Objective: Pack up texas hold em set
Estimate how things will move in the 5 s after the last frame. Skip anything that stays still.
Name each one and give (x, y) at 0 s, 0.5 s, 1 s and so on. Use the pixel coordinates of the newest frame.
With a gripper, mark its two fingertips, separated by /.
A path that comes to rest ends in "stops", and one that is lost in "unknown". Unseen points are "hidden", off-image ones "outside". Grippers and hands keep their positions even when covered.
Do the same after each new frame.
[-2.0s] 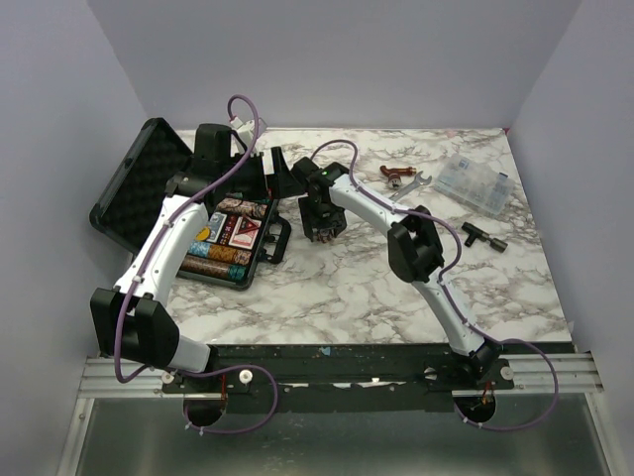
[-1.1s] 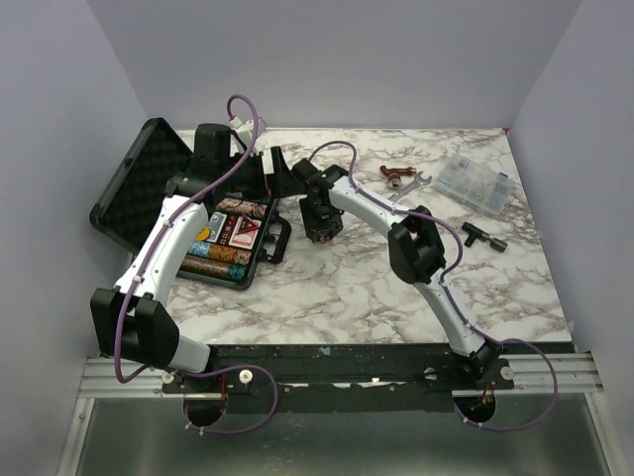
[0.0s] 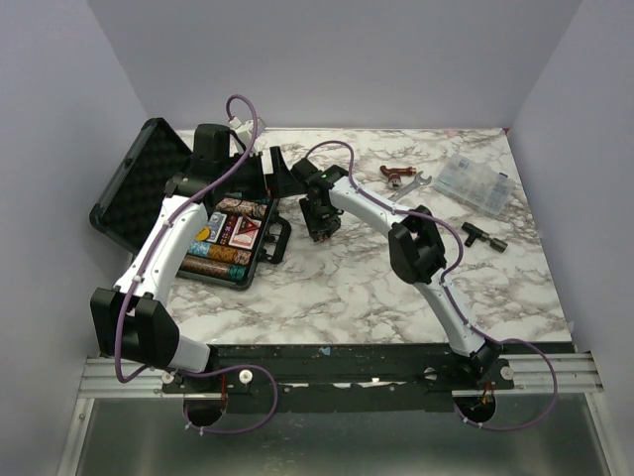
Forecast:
small stack of brown poker chips: (324, 237) (324, 236) (327, 236) (338, 240) (349, 245) (347, 243) (347, 242) (347, 242) (345, 242) (342, 242) (339, 242)
robot's left gripper: (278, 190)/(303, 189) (278, 191)/(303, 189) (277, 190)/(302, 188) (281, 196)/(300, 188) (298, 210)/(311, 198) (327, 231)/(336, 222) (334, 231)/(340, 222) (344, 234)/(347, 226) (350, 242)/(352, 236) stops
robot's right gripper: (318, 239)/(329, 236) (317, 237)/(328, 234) (321, 238)/(333, 234) (332, 243)/(344, 239) (345, 248)/(356, 243) stops

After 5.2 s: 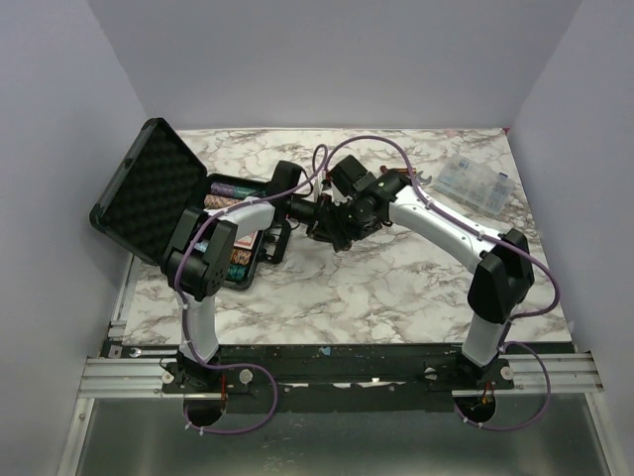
small stack of brown poker chips: (338, 242) (305, 215) (285, 206) (271, 205) (263, 203) stops
robot's left gripper: (349, 242)/(350, 241) (309, 216)/(311, 215) (284, 193)/(287, 193) (271, 203)/(274, 204) (267, 205)/(270, 206) (267, 206)/(270, 206) (262, 206)/(265, 206) (263, 207)/(266, 207) (264, 210)/(267, 210) stops
robot's right gripper: (337, 249)/(360, 238) (352, 267)/(381, 252) (358, 285)/(388, 278) (357, 280)/(386, 274) stops

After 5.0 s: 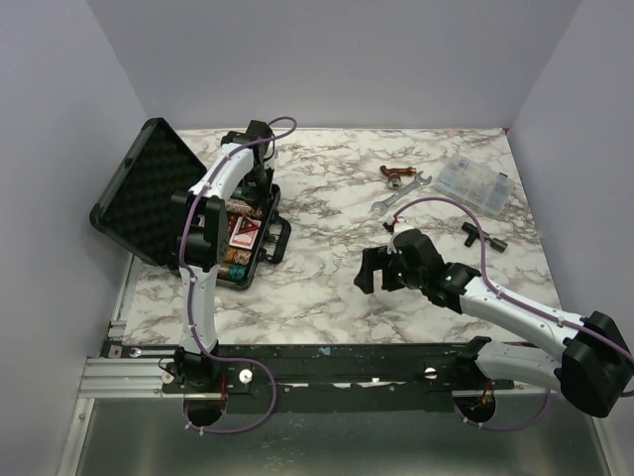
robot's left gripper: (260, 212)/(263, 212) (260, 210)/(263, 210) (260, 206)/(264, 206) (257, 206)/(266, 206) (252, 203)/(265, 204) (249, 205)/(262, 204) (253, 211)/(261, 211) (257, 210)/(258, 210) (259, 208)/(260, 208) (257, 208)/(258, 209) (246, 197)/(255, 198)

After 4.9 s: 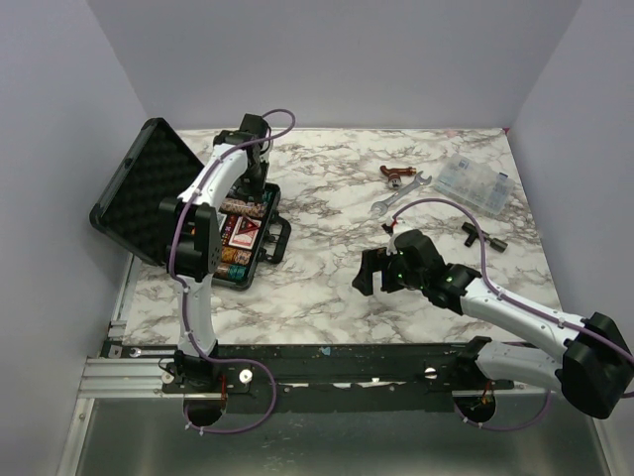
black poker set case: (193, 210) (193, 210) (193, 210) (193, 210) (193, 210) (193, 210) (197, 212) (203, 214) (208, 216) (225, 228) (226, 229)
robot's left gripper: (248, 202)/(255, 203) (257, 200)/(261, 200) (258, 205)/(263, 205) (189, 170)/(223, 169) (109, 166)/(148, 160) (110, 174)/(148, 168) (126, 178)/(152, 172) (150, 167)/(175, 161) (176, 167)/(200, 163) (242, 217)/(264, 213) (250, 216)/(262, 214)
robot's right gripper: (354, 282)/(382, 275) (354, 283)/(382, 276) (354, 283)/(382, 276) (353, 283)/(381, 276) (353, 284)/(380, 276) (352, 288)/(379, 280) (351, 288)/(378, 280) (324, 273)/(348, 272) (290, 247)/(308, 255) (310, 250)/(330, 254) (296, 252)/(313, 256)

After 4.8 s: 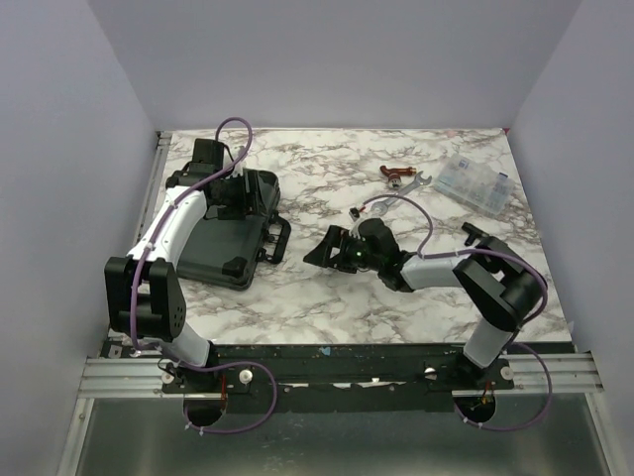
robot's left gripper: (247, 216)/(267, 213) (251, 216)/(253, 215) (250, 216)/(250, 216) stops
robot's right gripper: (305, 259)/(324, 263) (285, 246)/(297, 251) (279, 242)/(287, 246) (279, 243)/(284, 246) (275, 237)/(277, 238) (272, 235)/(272, 235) (268, 234)/(269, 235) (264, 231)/(267, 233) stops

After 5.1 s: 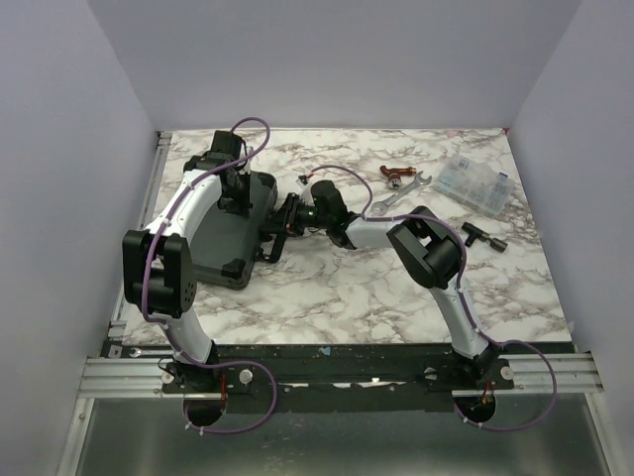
robot's right gripper: (260, 229)/(262, 231) (250, 219)/(255, 223) (263, 220)/(266, 222) (270, 226)/(270, 226) (271, 232)/(271, 232) (271, 236)/(271, 236) (272, 237)/(272, 237) (272, 239)/(272, 239) (271, 239)/(271, 239) (269, 240)/(269, 240) (265, 238)/(265, 238)

